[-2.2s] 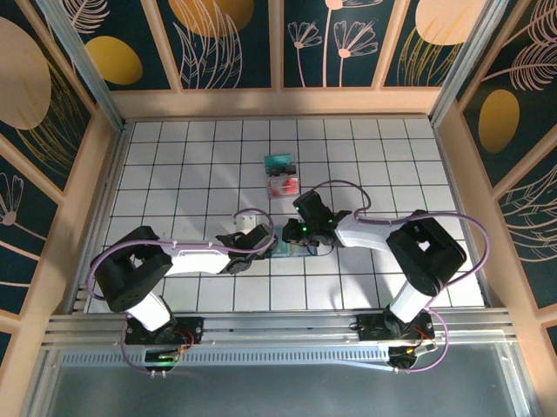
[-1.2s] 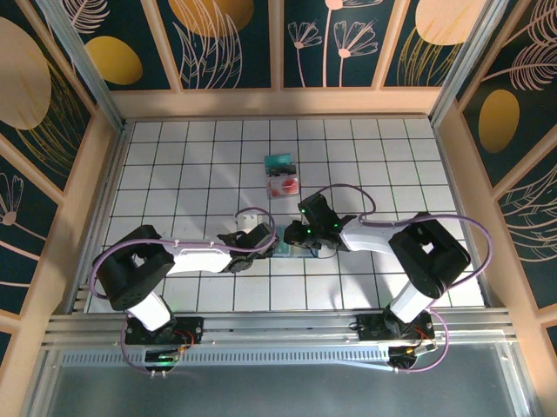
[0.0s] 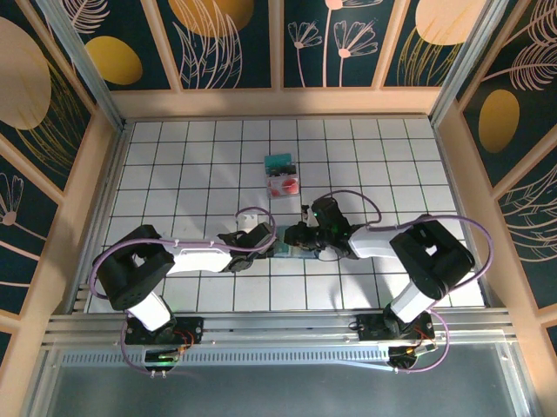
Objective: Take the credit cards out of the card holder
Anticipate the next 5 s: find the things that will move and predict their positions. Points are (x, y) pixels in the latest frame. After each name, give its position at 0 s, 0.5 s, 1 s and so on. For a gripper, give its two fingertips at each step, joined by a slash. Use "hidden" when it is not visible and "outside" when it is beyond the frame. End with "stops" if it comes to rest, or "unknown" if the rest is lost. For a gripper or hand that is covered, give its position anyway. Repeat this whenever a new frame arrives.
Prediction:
teal credit card: (281, 240) (283, 238) (287, 236) (300, 225) (301, 206) (293, 195) (288, 191) (283, 181) (274, 160) stops
robot's left gripper: (239, 239)/(268, 238) (239, 239)/(268, 239) (238, 240)/(268, 239) (239, 231)/(269, 229) (257, 196)/(279, 195) (275, 194)/(289, 196) (283, 192)/(286, 192) (276, 179)/(276, 179) (269, 153)/(269, 153) (276, 154)/(276, 154) (277, 155)/(277, 155)
robot's right gripper: (284, 239)/(288, 240) (286, 236)/(288, 237) (297, 235)/(297, 235) (308, 224)/(308, 224) (307, 202)/(307, 202) (298, 195)/(298, 195) (295, 195)/(295, 195) (297, 197)/(305, 198) (308, 192)/(327, 197) (318, 189)/(342, 196) (318, 188)/(342, 195)

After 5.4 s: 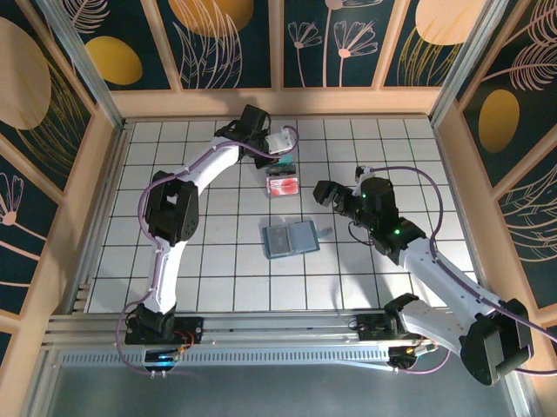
robot's left gripper: (279, 151)/(279, 151) (279, 156)/(279, 156) (278, 159)/(278, 159) (277, 161)/(277, 161) (274, 162)/(274, 165) (270, 140)/(274, 148) (239, 126)/(262, 150) (195, 171)/(228, 172) (182, 210)/(210, 201) (181, 215)/(208, 204) (182, 216)/(209, 204)
robot's right gripper: (318, 187)/(342, 194) (319, 187)/(343, 194) (319, 187)/(343, 195) (319, 186)/(342, 193) (313, 185)/(335, 189) (308, 186)/(334, 187) (304, 196)/(326, 197) (283, 225)/(298, 222) (271, 245)/(289, 239) (271, 247)/(289, 241) (276, 246)/(287, 242)

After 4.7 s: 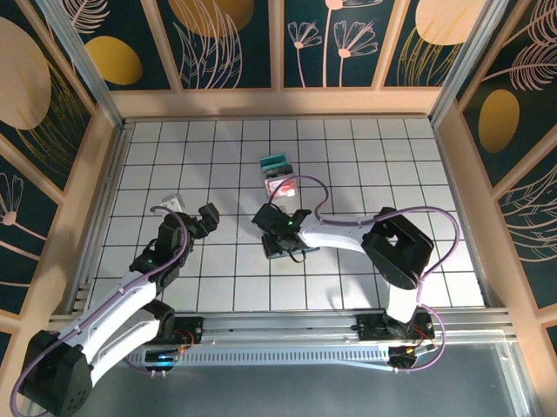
robot's left gripper: (181, 215)/(208, 203) (182, 213)/(210, 202) (199, 211)/(229, 206) (221, 209)/(253, 210) (239, 223)/(270, 228) (236, 229)/(267, 230) stops
robot's right gripper: (273, 247)/(289, 241) (277, 245)/(285, 242) (286, 239)/(295, 237) (295, 236)/(305, 235) (313, 233)/(321, 232) (315, 213)/(325, 214) (298, 218)/(310, 220) (288, 226)/(295, 228) (285, 236)/(293, 237) stops

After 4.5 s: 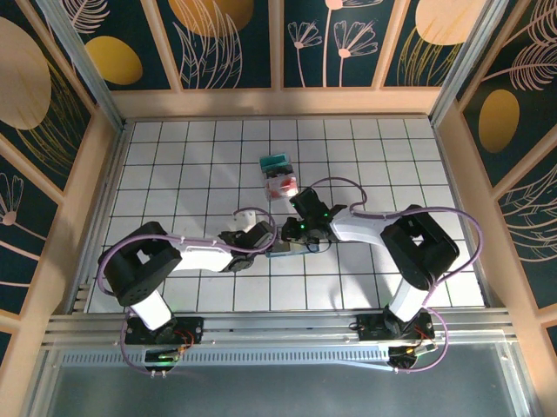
black credit card: (279, 240) (279, 240) (278, 240) (278, 239) (278, 239) (278, 238) (282, 236) (284, 235) (284, 235) (289, 231) (299, 221)
robot's right gripper: (285, 237)/(291, 238) (284, 237)/(289, 238) (282, 237)/(288, 238) (282, 237)/(287, 238) (285, 235)/(286, 236) (285, 233)/(285, 233) (291, 232)/(291, 232) (293, 232)/(293, 232) (292, 231)/(293, 231) (288, 235)/(290, 236) (301, 227)/(301, 227)

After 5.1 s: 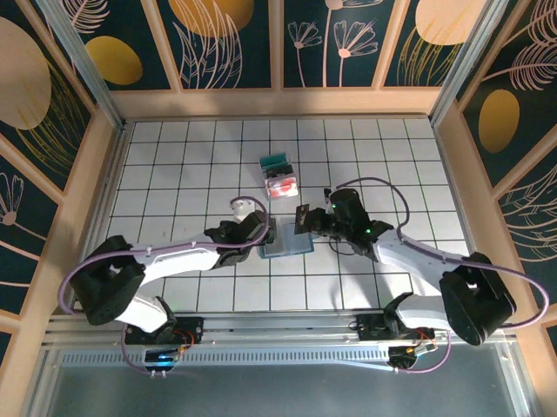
black credit card: (302, 219) (310, 197) (304, 184) (299, 185) (299, 185) (291, 170) (281, 162) (279, 166) (279, 168) stops
robot's left gripper: (238, 222)/(269, 220) (243, 190)/(271, 187) (276, 188)/(292, 192) (288, 184)/(295, 186) (295, 183)/(295, 183) (279, 165)/(279, 165) (281, 155)/(281, 155) (279, 162)/(279, 162) (281, 164)/(281, 164) stops
robot's right gripper: (306, 219)/(306, 219) (313, 195)/(313, 195) (308, 185)/(308, 185) (305, 187)/(305, 187) (306, 186)/(306, 185) (311, 183)/(324, 184) (330, 185)/(352, 192) (336, 181)/(359, 190) stops

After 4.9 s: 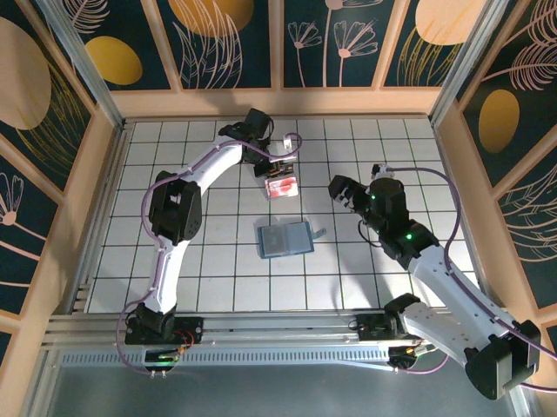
robot's left gripper: (278, 165)/(278, 165) (276, 162)/(277, 167) (272, 149)/(275, 158) (271, 150)/(276, 160) (232, 135)/(260, 154) (190, 193)/(220, 187) (186, 211)/(213, 200) (187, 210)/(213, 198) (187, 210)/(213, 198) (186, 209)/(213, 198) (204, 207)/(234, 203)
robot's right gripper: (336, 181)/(359, 190) (333, 181)/(356, 189) (333, 180)/(356, 189) (332, 184)/(351, 191) (299, 214)/(316, 215) (267, 239)/(283, 235) (267, 246)/(284, 241) (266, 249)/(283, 243) (272, 243)/(283, 240) (281, 236)/(292, 233) (297, 233)/(306, 232)

